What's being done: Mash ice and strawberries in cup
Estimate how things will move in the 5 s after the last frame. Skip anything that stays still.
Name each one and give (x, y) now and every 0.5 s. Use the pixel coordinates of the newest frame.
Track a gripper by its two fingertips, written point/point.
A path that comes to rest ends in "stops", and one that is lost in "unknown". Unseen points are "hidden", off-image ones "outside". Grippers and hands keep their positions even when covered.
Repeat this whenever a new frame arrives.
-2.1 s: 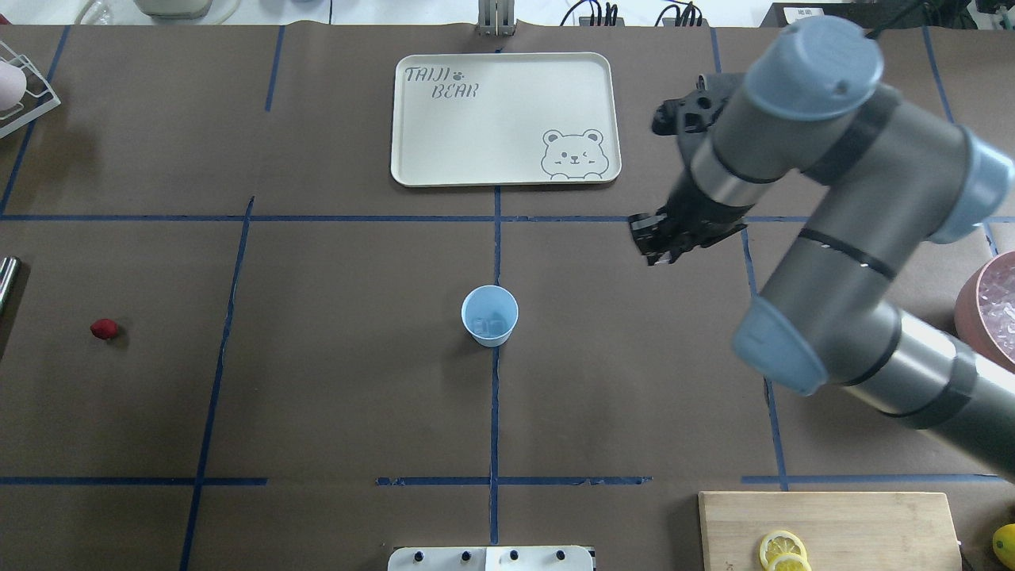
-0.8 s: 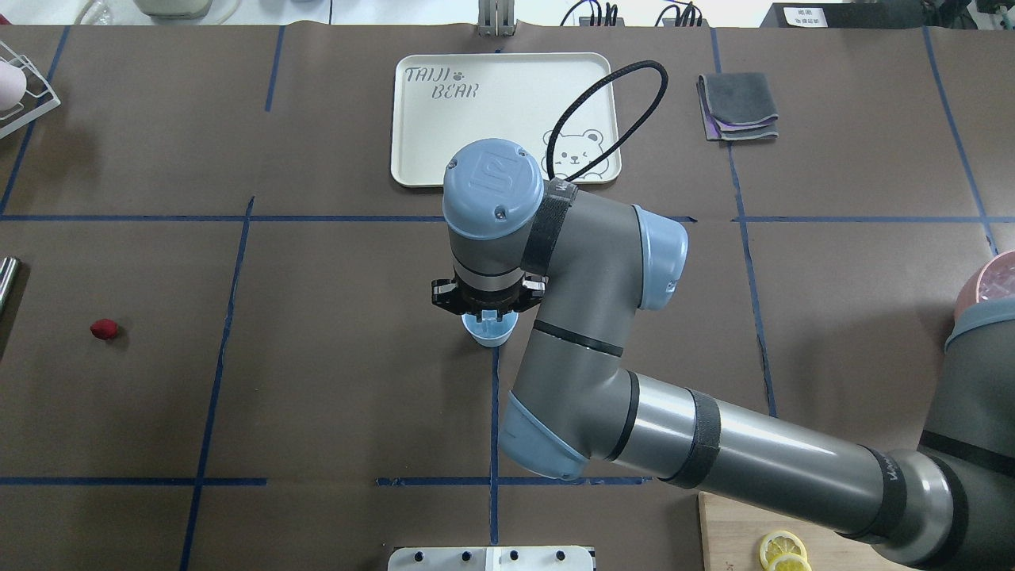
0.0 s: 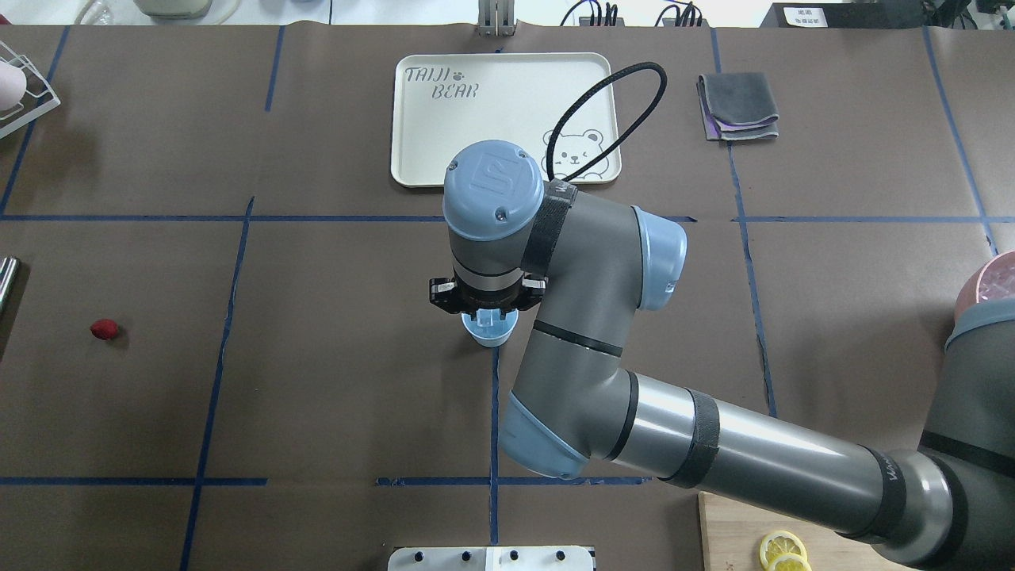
robot's left gripper: outside outside outside outside/(42, 251) (61, 300)/(123, 292) (58, 324)/(118, 317) (63, 329)/(119, 324) (75, 333)/(124, 328) (81, 335)/(118, 331) (90, 332)/(109, 331) (92, 326)/(113, 324)
robot's right gripper: (476, 314)/(496, 313) (459, 312)/(512, 310) (493, 271)/(562, 268) (673, 221)/(742, 206) (854, 192)/(919, 171) (922, 180)/(984, 159) (928, 177)/(990, 157) stops

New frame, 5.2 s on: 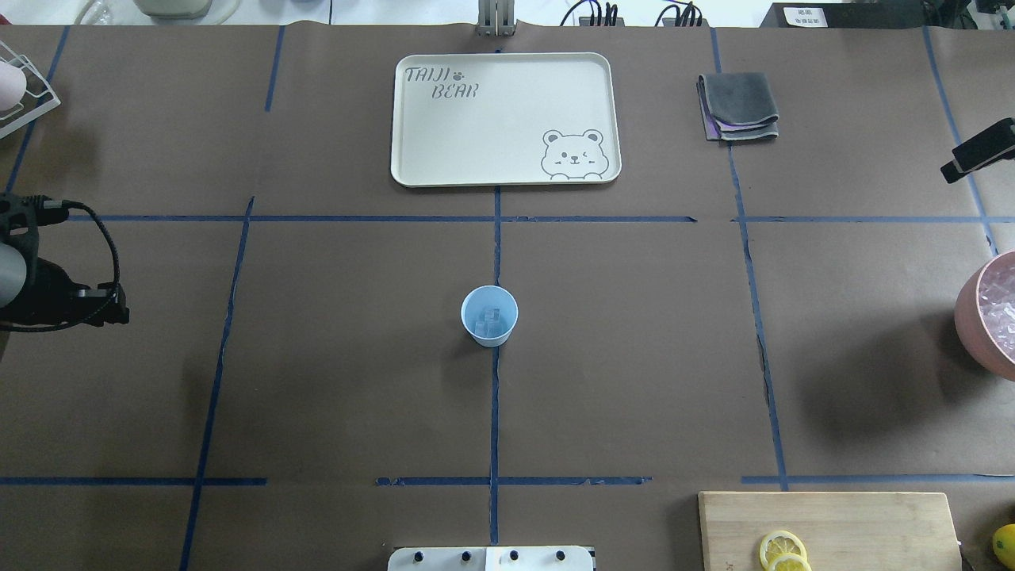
red strawberry: hidden (293, 289) (378, 291) (458, 299) (485, 308) (492, 317) (498, 325) stops
robot's left gripper: (105, 316)/(126, 314) (226, 278)/(250, 275) (373, 302)/(396, 298) (452, 306)/(474, 303) (481, 311)/(503, 308) (482, 311)/(503, 308) (466, 307)/(502, 301) (418, 290)/(483, 282) (269, 251)/(335, 258) (75, 240)/(143, 256) outside
robot's right gripper: (945, 181)/(1007, 164) (1009, 186)/outside outside outside outside outside outside outside outside outside outside

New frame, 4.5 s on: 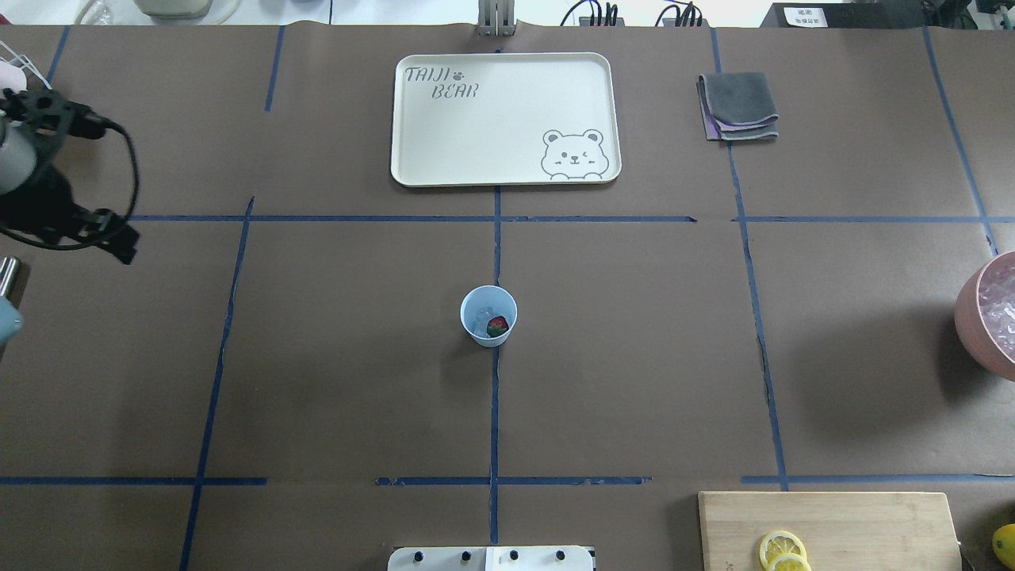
robot's left gripper: (64, 240)/(133, 256) outside outside outside outside/(12, 281) outside/(20, 284) outside/(20, 285) outside/(20, 286) outside/(18, 286) outside/(17, 287) outside/(17, 290)

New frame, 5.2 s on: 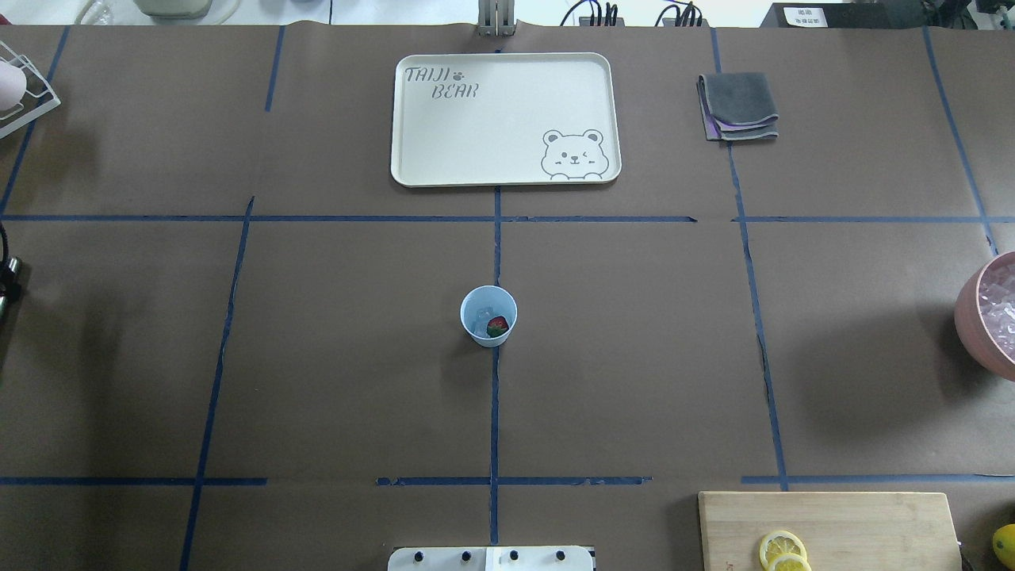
steel muddler with black tip: (2, 305) (4, 310) (37, 255) (74, 192) (112, 128) (247, 146) (390, 195) (435, 235) (451, 240) (453, 231) (464, 248)
robot's left gripper: outside/(14, 291) (1, 288)/(18, 288) (18, 222)/(35, 223) (27, 125)/(46, 128) (79, 66)/(98, 70) (247, 103)/(264, 108) (376, 152)/(392, 159) (427, 202)/(444, 210) (442, 199)/(461, 208) (443, 197)/(464, 207) (455, 211)/(476, 221)

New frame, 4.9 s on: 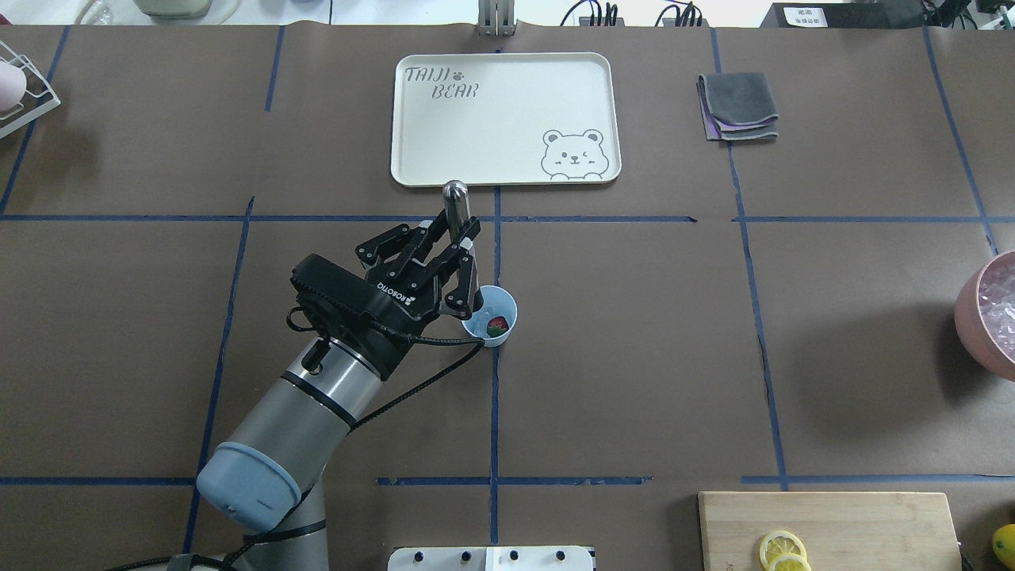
steel muddler with black tip: (463, 247) (470, 252) (478, 257) (486, 261) (490, 263) (489, 266) (487, 267) (487, 268) (469, 225) (451, 179) (402, 152)
robot's left gripper: (454, 211)/(475, 221) (467, 215)/(487, 225) (470, 217)/(490, 227) (479, 221)/(499, 230) (482, 224)/(501, 233) (480, 226)/(499, 234) (478, 228)/(497, 237) (478, 228)/(498, 236) (479, 205)/(500, 213) (462, 150)/(484, 158) (392, 87)/(411, 91)

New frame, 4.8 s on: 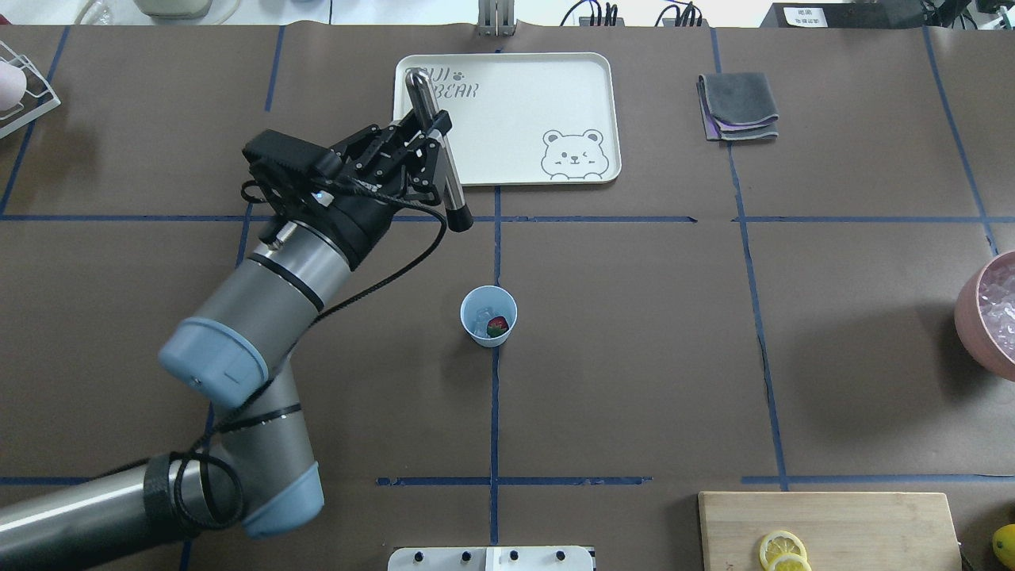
steel muddler with black tip: (439, 151) (342, 154) (246, 158) (163, 197) (86, 248) (8, 300) hidden hidden hidden hidden hidden
robot's left gripper: (425, 112)/(446, 117) (326, 77)/(342, 78) (246, 111)/(262, 109) (132, 174)/(148, 168) (45, 259)/(63, 256) outside/(13, 291) outside/(5, 297) outside stops

